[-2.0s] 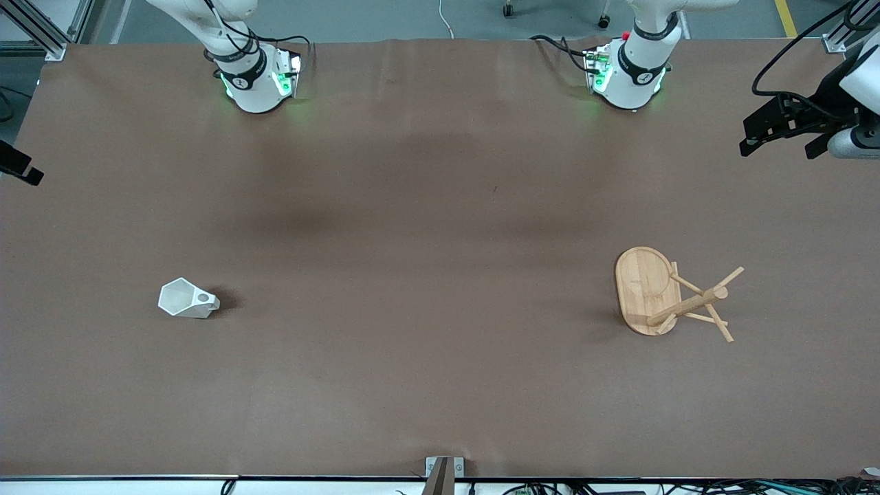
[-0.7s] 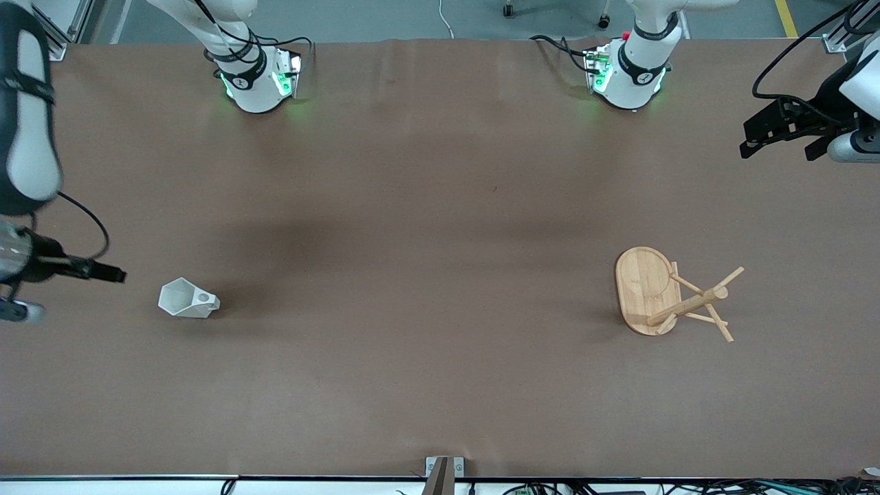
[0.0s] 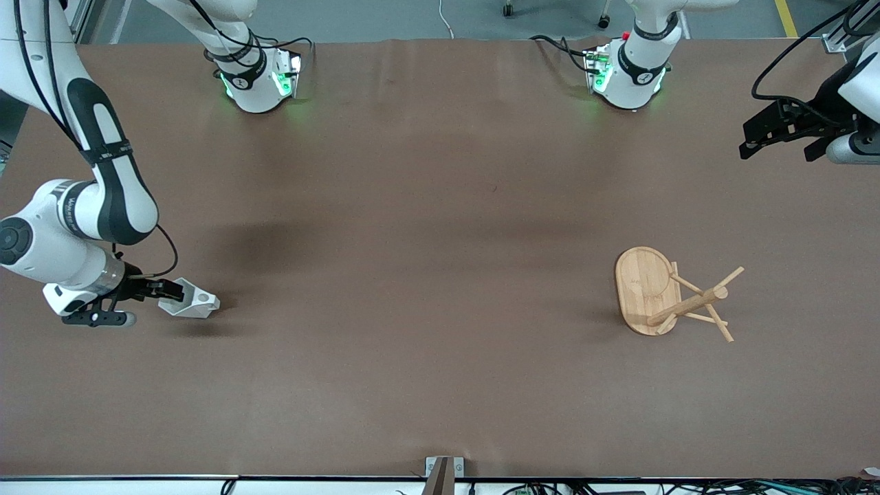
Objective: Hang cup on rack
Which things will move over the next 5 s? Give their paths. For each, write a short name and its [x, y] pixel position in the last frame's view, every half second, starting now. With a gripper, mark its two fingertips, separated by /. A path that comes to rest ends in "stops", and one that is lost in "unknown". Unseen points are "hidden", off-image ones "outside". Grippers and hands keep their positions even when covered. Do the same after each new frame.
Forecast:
white faceted cup: [187, 298] [190, 298] [199, 288] [262, 241] [396, 166] [464, 131] [485, 119] [488, 117] [491, 117] [492, 121] [492, 125]
robot's left gripper: [744, 154]/[803, 156] [743, 154]/[803, 157] [744, 155]/[803, 157] [744, 155]/[804, 157] [744, 157]/[803, 159] [731, 178]/[790, 186] [695, 154]/[745, 187] [654, 125]/[679, 174] [600, 102]/[613, 156] [549, 97]/[564, 150] [513, 96]/[528, 147]
robot's right gripper: [142, 297]/[178, 298] [167, 300]/[183, 299] [181, 291]/[183, 291] [241, 243]/[243, 242] [386, 174]/[388, 173] [457, 138]/[459, 137] [477, 122]/[479, 122] [478, 122]/[480, 121] [480, 121]/[482, 121] [483, 123]/[486, 122] [484, 128]/[486, 128]

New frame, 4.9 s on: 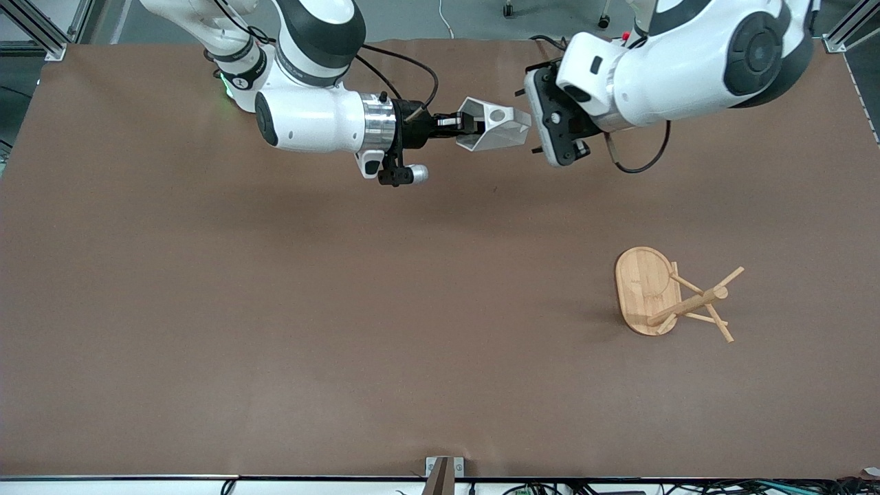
white faceted cup: [492, 125] [491, 125] [490, 127] [490, 129] [490, 131] [492, 134] [494, 137] [501, 145] [508, 153] [517, 163] [575, 203]
robot's left gripper: [520, 95]/[536, 146] [506, 105]/[522, 153] [499, 99]/[514, 148] [502, 107]/[514, 146] [504, 106]/[516, 143] [507, 108]/[518, 145] [509, 111]/[521, 146] [516, 119]/[529, 153] [518, 124]/[532, 157] [527, 134]/[543, 165] [569, 168]/[589, 194]
robot's right gripper: [484, 128]/[486, 128] [484, 129]/[486, 128] [484, 130]/[486, 129] [483, 130]/[485, 130] [483, 130]/[485, 129] [483, 128]/[491, 126] [468, 130]/[497, 125] [461, 139]/[489, 134] [373, 166]/[396, 162] [201, 167]/[232, 168] [60, 168]/[108, 186]

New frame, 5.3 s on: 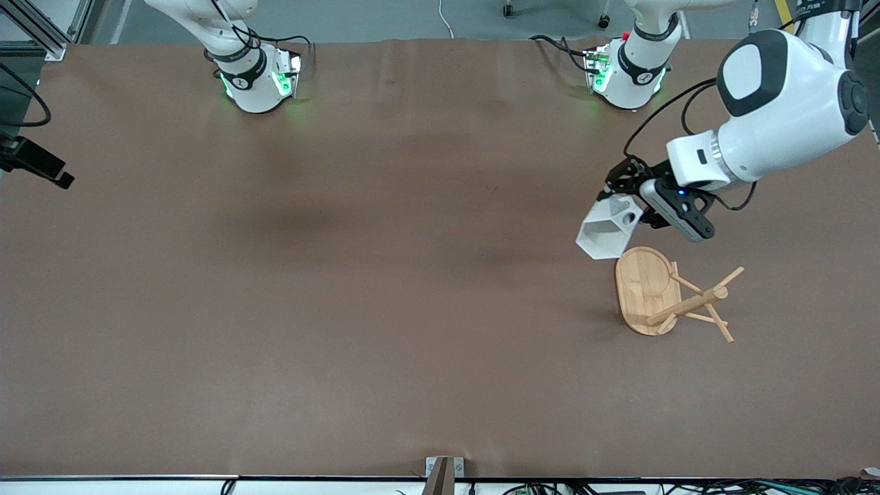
white faceted cup: [608, 227] [632, 252] [636, 273] [640, 282] [647, 289] [660, 292] [670, 298] stops
robot's left gripper: [598, 197]/[622, 219] [617, 225]/[642, 242] [622, 245]/[647, 260] [625, 254]/[650, 269] [635, 262]/[659, 275] [645, 265]/[670, 277] [650, 270]/[677, 280] [650, 256]/[683, 266] [729, 228]/[766, 234] [744, 198]/[785, 197] [735, 157]/[792, 158]
robot's right gripper: [16, 167]/[69, 183] outside/[54, 174] outside/[53, 171] stops

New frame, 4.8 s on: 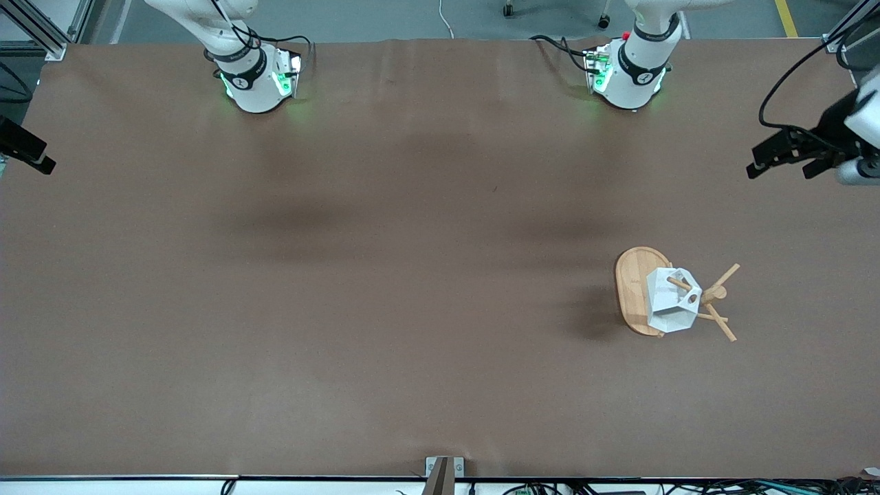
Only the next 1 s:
robot's left gripper: [749, 174]/[801, 174] [754, 136]/[817, 138] [750, 123]/[814, 126]

